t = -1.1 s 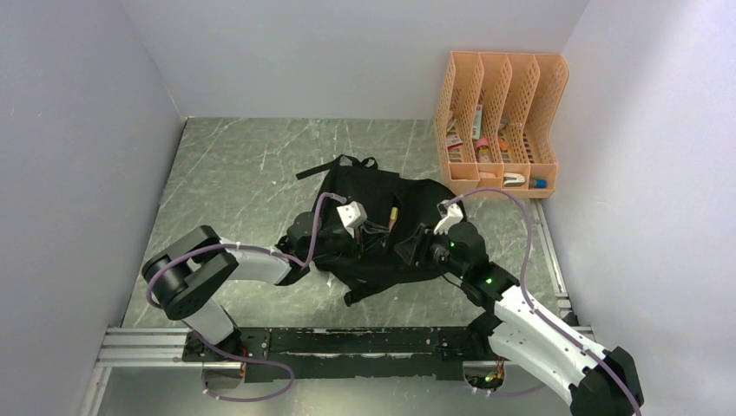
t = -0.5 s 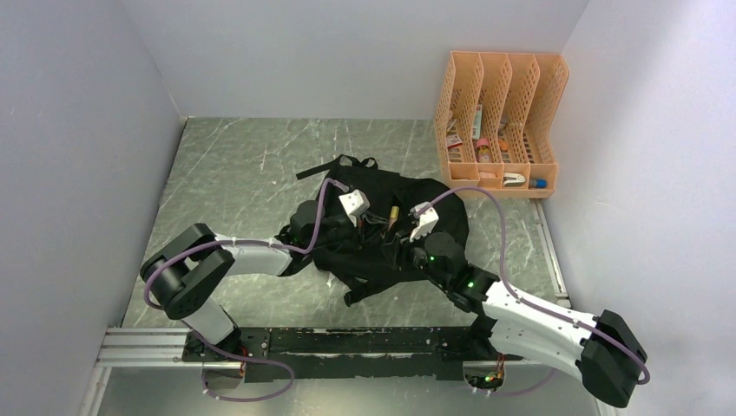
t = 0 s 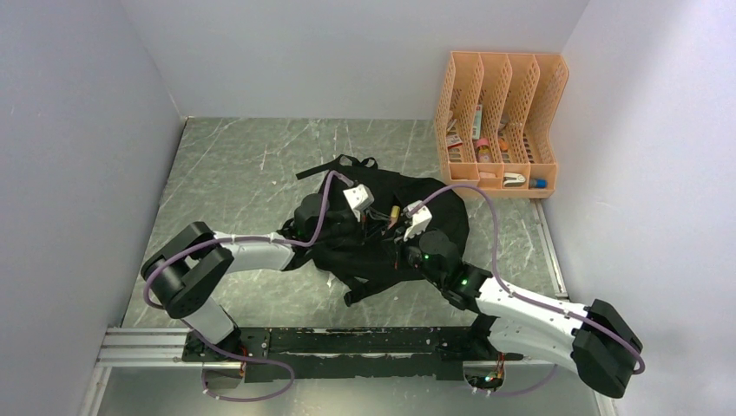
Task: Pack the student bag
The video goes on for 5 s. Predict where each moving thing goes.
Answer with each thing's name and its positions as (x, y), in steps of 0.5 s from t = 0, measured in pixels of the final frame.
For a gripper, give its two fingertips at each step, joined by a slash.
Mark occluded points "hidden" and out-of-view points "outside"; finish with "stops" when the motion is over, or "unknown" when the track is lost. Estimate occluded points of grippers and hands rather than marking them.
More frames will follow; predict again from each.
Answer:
black backpack: (385, 229) (384, 229) (383, 229) (383, 229) (383, 229) (382, 229) (382, 229) (382, 229) (382, 228) (384, 205) (375, 163)
robot's left gripper: (390, 220)/(390, 220) (394, 201)/(394, 201) (401, 183)/(401, 183) (407, 176)/(407, 177) (379, 144)/(395, 157) (298, 160)/(328, 162) (296, 197)/(323, 199) (305, 191)/(331, 194) (314, 205)/(337, 208) (332, 201)/(333, 201) (317, 122)/(317, 122)
robot's right gripper: (383, 241)/(383, 241) (381, 245)/(382, 245) (381, 250)/(382, 249) (384, 248)/(384, 248) (378, 246)/(386, 241) (423, 207)/(452, 217) (450, 228)/(477, 243) (441, 234)/(465, 248) (442, 236)/(458, 245) (449, 222)/(450, 222) (453, 140)/(453, 141)

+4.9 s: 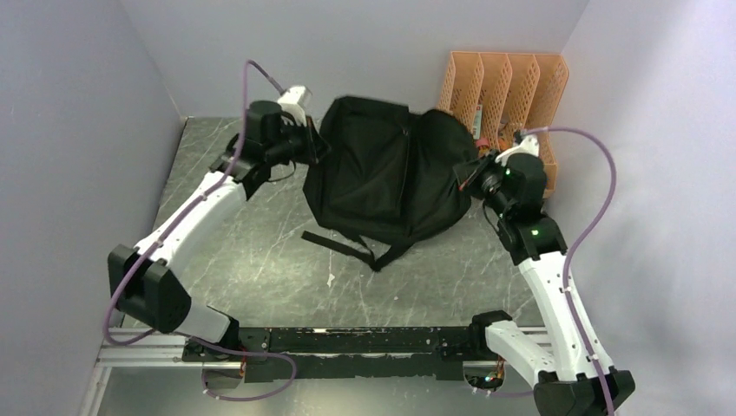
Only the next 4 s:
black backpack: (388, 174) (341, 131) (308, 200) (309, 211) stops
robot's left gripper: (329, 147)/(329, 147) (277, 109)/(277, 108) (258, 173)/(258, 173) (253, 191)/(254, 191) (234, 189)/(255, 179) (243, 140)/(267, 136) (248, 148)/(277, 149) (229, 170)/(260, 165) (219, 194)/(250, 187)
robot's right gripper: (457, 165)/(457, 166) (407, 117)/(407, 118) (363, 177)/(363, 177) (371, 202)/(377, 203) (380, 203)/(397, 205) (418, 169)/(440, 170) (437, 170)/(473, 174) stops

